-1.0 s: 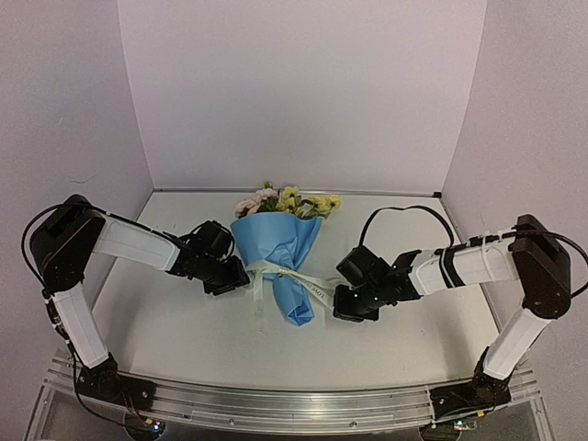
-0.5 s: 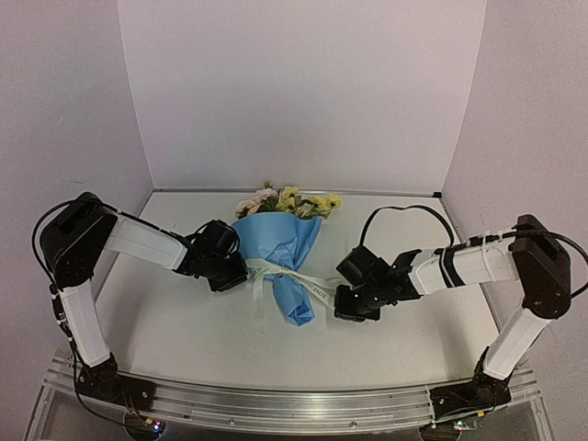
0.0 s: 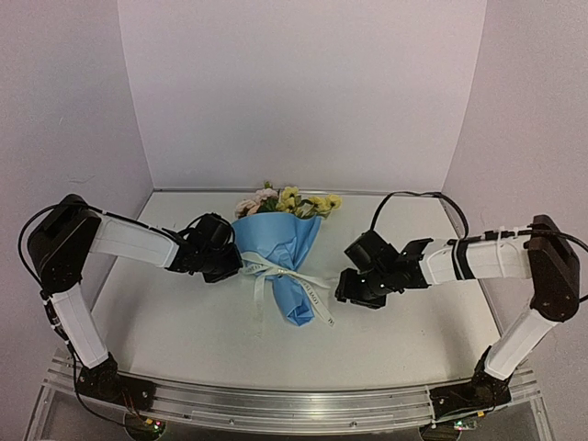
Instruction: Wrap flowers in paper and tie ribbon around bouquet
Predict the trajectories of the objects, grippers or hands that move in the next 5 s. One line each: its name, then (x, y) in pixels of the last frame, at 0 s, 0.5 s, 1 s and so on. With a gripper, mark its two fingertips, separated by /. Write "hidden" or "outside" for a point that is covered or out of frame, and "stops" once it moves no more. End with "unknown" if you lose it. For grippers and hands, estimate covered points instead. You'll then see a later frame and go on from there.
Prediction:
flower bouquet in blue paper: (283, 246) (283, 246) (282, 246) (282, 246) (281, 246) (279, 246) (278, 247) (276, 248) (272, 249) (264, 254) (259, 251)
cream printed ribbon: (285, 282) (285, 282) (284, 282) (284, 283) (281, 282) (278, 280) (276, 281) (273, 281) (269, 283) (260, 288) (249, 285)
left gripper: (242, 270)/(242, 264) (242, 270)/(242, 264) (239, 273)/(241, 266) (237, 275)/(239, 270) (229, 274)/(231, 270) (221, 273)/(223, 269) (215, 275)/(216, 271) (210, 276)/(210, 273) (204, 277)/(203, 273) (195, 276)/(194, 272) (186, 270)/(184, 265)
right gripper: (336, 299)/(344, 294) (333, 283)/(342, 282) (332, 285)/(337, 285) (329, 281)/(333, 284) (331, 276)/(333, 279) (333, 271)/(334, 275) (333, 271)/(334, 275) (333, 272)/(334, 275) (331, 275)/(333, 279) (326, 285)/(326, 290) (315, 277)/(318, 282)

